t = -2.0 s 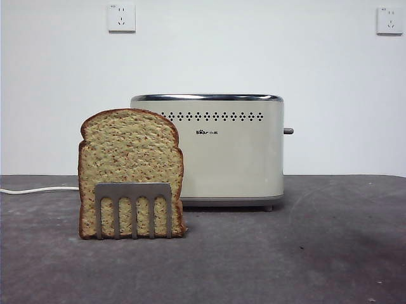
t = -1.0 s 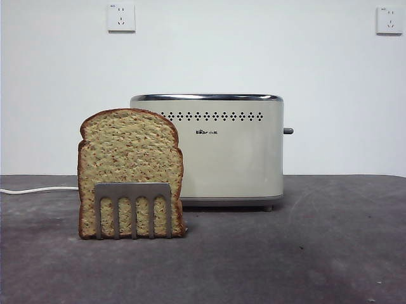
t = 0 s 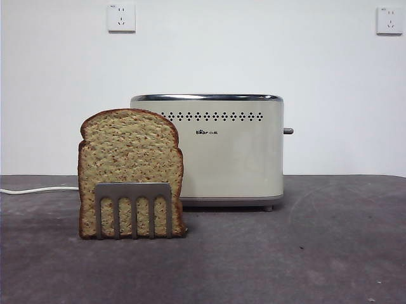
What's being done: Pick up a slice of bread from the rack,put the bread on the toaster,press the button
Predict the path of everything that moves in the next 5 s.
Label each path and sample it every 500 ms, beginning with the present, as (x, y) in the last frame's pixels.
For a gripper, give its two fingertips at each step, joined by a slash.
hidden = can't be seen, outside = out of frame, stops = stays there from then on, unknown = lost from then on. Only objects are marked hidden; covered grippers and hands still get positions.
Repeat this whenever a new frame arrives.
slice of bread: (131, 175) (131, 175) (131, 175) (130, 175) (138, 149) (177, 42) (195, 30) (200, 70) (206, 92) (201, 111) (200, 114)
left gripper: outside outside (126, 82)/(130, 74) (136, 128)/(139, 124) (135, 127)/(137, 125) outside (197, 15)/(198, 14) (201, 38)/(202, 37) (208, 56)/(207, 56) outside outside
right gripper: outside outside outside outside outside outside outside outside outside (326, 27)/(325, 25) (298, 80)/(298, 78)

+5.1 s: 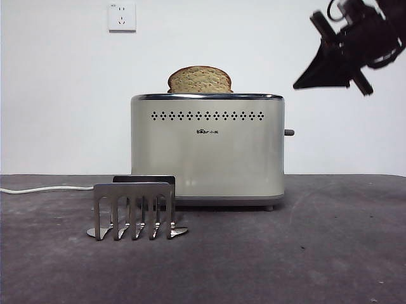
slice of bread: (200, 114) (200, 114) (200, 129) (200, 140) (200, 141) (200, 116) (200, 112) stops
grey toaster lever: (289, 132) (289, 133) (289, 146) (288, 161) (288, 161) (289, 136) (289, 130) stops
right gripper: (294, 87)/(294, 85) (285, 124)/(285, 122) (284, 141)/(284, 139) (282, 154)/(282, 152) (282, 155)/(282, 153) (295, 97)/(295, 95) outside outside outside outside outside

